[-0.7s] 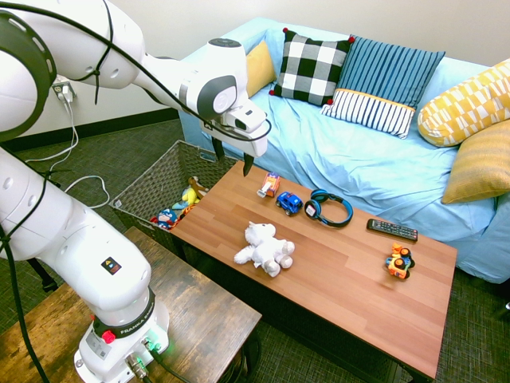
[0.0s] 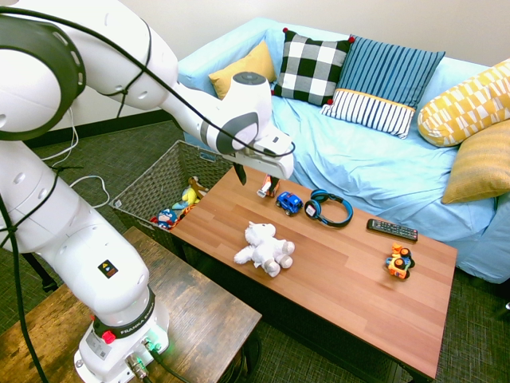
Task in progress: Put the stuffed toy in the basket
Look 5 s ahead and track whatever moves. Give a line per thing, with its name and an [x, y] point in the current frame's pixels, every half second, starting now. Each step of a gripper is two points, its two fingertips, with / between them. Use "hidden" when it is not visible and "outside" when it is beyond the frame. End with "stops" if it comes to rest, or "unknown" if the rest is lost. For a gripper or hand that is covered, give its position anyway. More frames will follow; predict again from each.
white stuffed animal: [265, 249] [265, 249] [265, 249] [262, 249] [260, 247] [258, 238] [233, 196] [202, 169] [179, 165] [173, 172] [175, 174]
gripper: [271, 193]/[247, 184] [277, 221]/[253, 216] [275, 241]/[252, 238] [277, 245]/[254, 242] [273, 244]/[258, 241] [266, 232]/[259, 230] [236, 184]/[232, 183] [209, 157]/[206, 157] [186, 162]/[183, 161] [180, 168]/[178, 167] [185, 169]/[179, 167]

